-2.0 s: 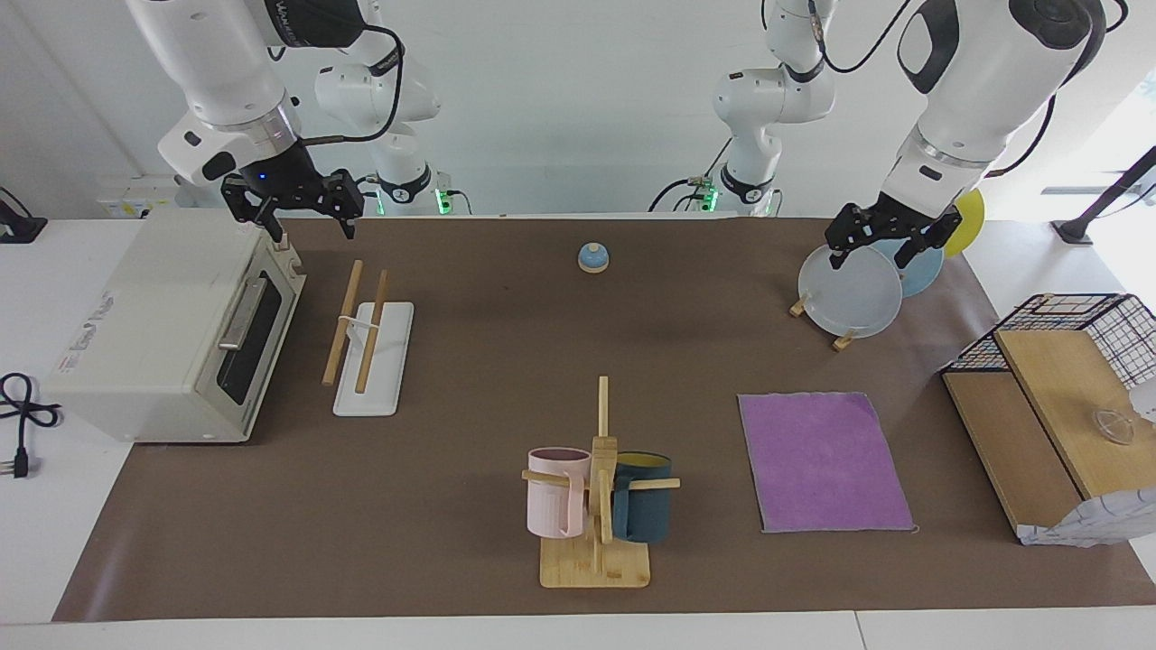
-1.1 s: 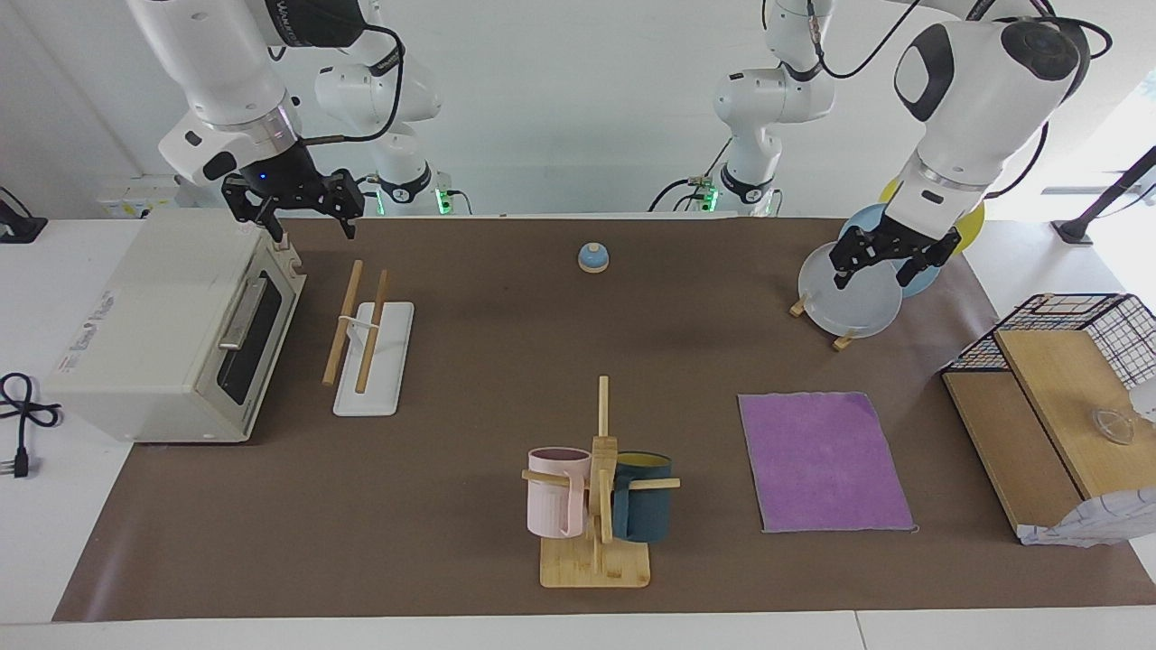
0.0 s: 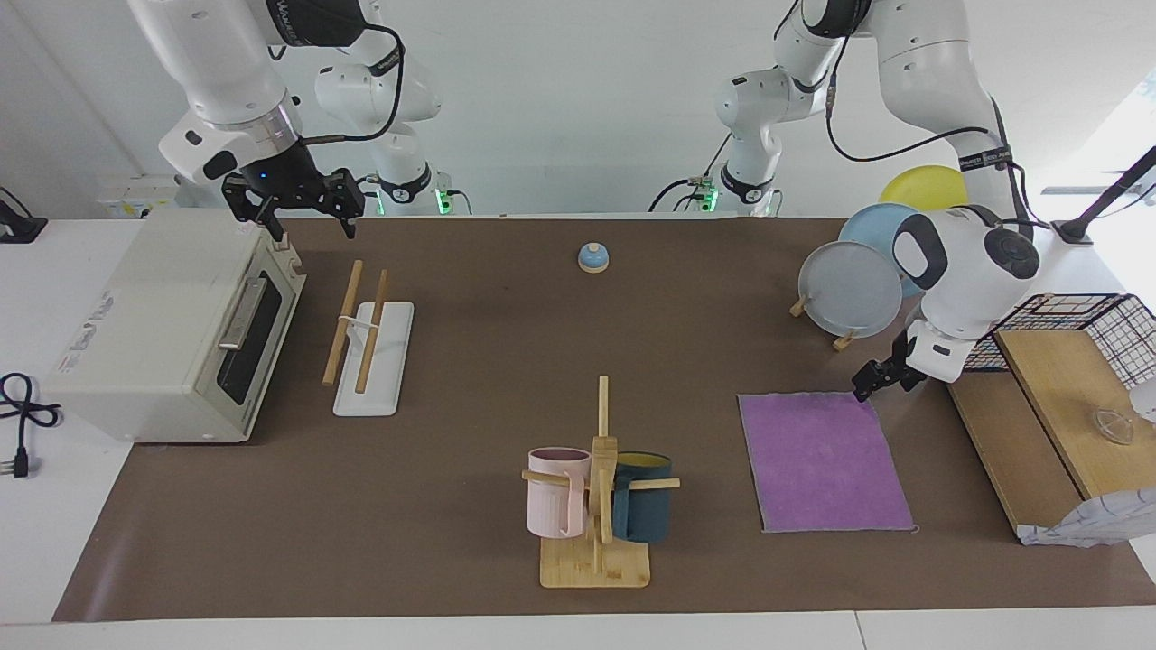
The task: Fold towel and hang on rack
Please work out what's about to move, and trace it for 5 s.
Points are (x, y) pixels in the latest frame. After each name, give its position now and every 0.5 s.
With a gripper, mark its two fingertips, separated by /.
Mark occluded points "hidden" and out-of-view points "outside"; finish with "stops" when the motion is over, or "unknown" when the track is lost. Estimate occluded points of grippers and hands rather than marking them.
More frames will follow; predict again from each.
purple and grey towel: (824, 462) (824, 462) (824, 462) (824, 462) (808, 464) (785, 457) (778, 451) stops
robot's left gripper: (857, 404)/(899, 394) (865, 404)/(879, 401) (870, 403)/(871, 403) (873, 406)/(874, 405) (820, 397)/(821, 397) (745, 386)/(750, 386) (757, 382)/(803, 381) (773, 398)/(813, 396) (776, 410)/(806, 409) (785, 413)/(794, 413) (789, 413)/(790, 413)

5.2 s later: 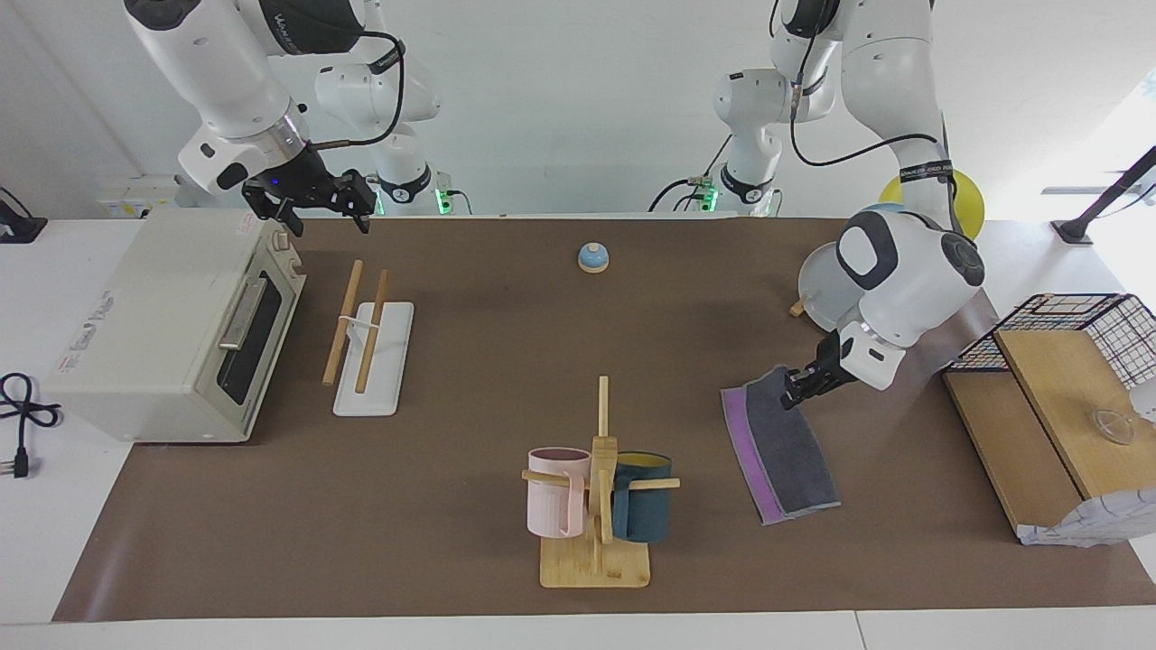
purple and grey towel: (778, 446) (749, 390) (689, 322) (653, 297) (637, 292) (622, 288) (616, 285) (615, 288) (595, 299) (559, 311) (497, 320)
robot's left gripper: (789, 407)/(790, 406) (757, 361)/(758, 361) (710, 304)/(710, 304) (648, 276)/(648, 275) (630, 260)/(630, 260) (631, 261)/(631, 260) (631, 262)/(631, 261) (631, 262)/(631, 261) (632, 263)/(629, 260) (669, 288)/(646, 248) (760, 306)/(740, 266)
robot's right gripper: (302, 231)/(363, 229) (330, 221)/(381, 225) (412, 206)/(439, 227) (536, 210)/(548, 238) (581, 214)/(582, 250) (607, 240)/(608, 276) (614, 259)/(617, 289) (620, 278)/(620, 281) (620, 277)/(621, 278) (577, 283)/(578, 283) (507, 294)/(508, 294)

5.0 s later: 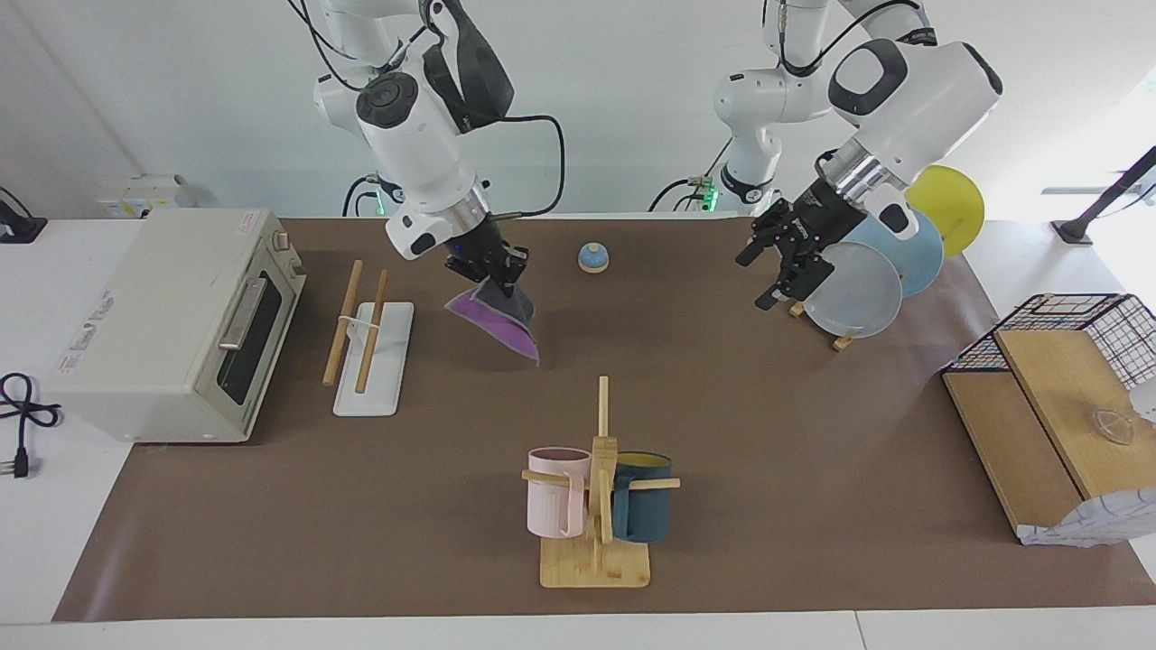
purple and grey towel: (497, 320) (438, 332) (392, 335) (360, 337) (358, 335) (356, 333) (362, 333) stops
robot's left gripper: (760, 306)/(740, 266) (813, 307)/(811, 275) (821, 300)/(847, 278) (837, 276)/(886, 263) (836, 252)/(894, 246) stops
robot's right gripper: (507, 294)/(508, 294) (437, 308)/(439, 308) (384, 313)/(385, 313) (334, 316)/(335, 316) (325, 315)/(326, 315) (318, 313)/(334, 311) (287, 306)/(344, 298) (246, 269)/(312, 262) (241, 258)/(310, 253) stops

